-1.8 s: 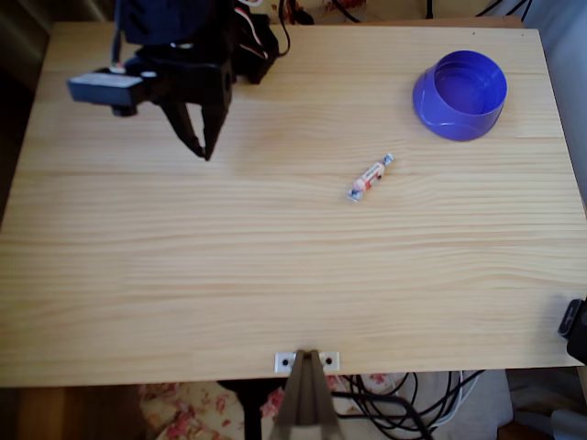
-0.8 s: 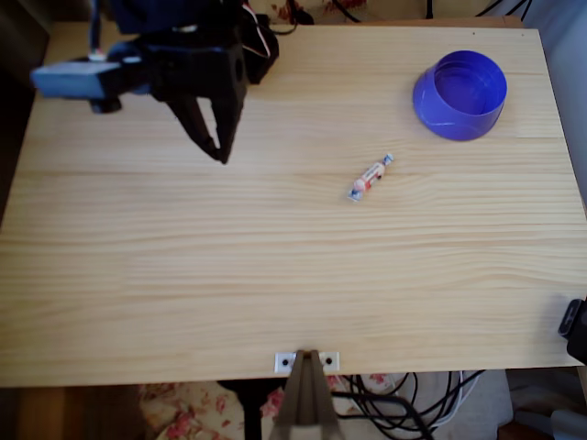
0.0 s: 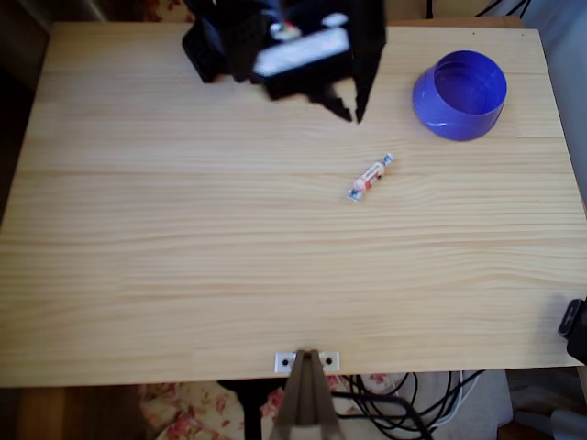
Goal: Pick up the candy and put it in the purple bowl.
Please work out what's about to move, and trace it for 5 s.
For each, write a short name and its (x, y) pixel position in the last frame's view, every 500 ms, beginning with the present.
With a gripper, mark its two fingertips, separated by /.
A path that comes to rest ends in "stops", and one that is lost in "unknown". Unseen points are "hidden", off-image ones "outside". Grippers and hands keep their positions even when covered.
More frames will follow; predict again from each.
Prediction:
gripper: (351, 125)/(351, 126) (383, 108)/(382, 108) (402, 108)/(402, 108) (424, 106)/(417, 111) (402, 116)/(394, 116) (384, 114)/(377, 112) (388, 132)/(386, 131) (389, 158)/(387, 156) (384, 172)/(367, 160) (390, 183)/(373, 172) (376, 184)/(360, 172)

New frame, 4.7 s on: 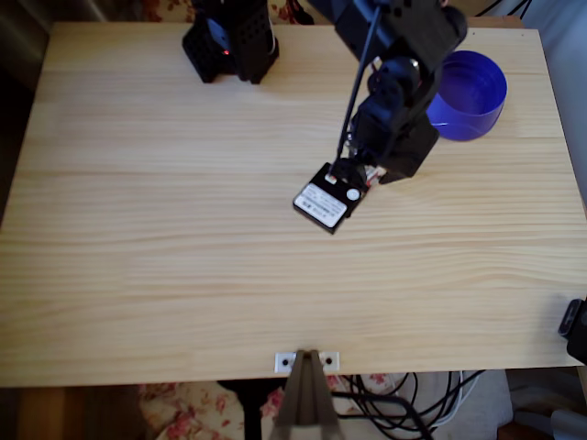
wrapped candy: (370, 177) (370, 177) (369, 178) (397, 165) (457, 96) (493, 49) (475, 61) (468, 83) (464, 96) stops
gripper: (380, 182)/(365, 170) (377, 187)/(361, 175) (374, 185)/(368, 181) (402, 171)/(393, 169) (469, 101)/(458, 107) (506, 47)/(502, 56) (489, 54)/(487, 61) (486, 56)/(482, 68) (487, 57)/(487, 58) (405, 140)/(405, 140) (283, 180)/(283, 180)

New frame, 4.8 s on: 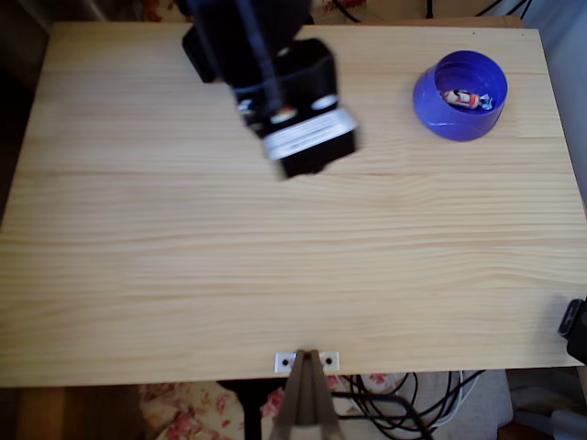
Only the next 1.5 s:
gripper: (321, 172)/(320, 172) (238, 166)/(238, 166) (233, 167)/(232, 167) (234, 169)/(234, 169)

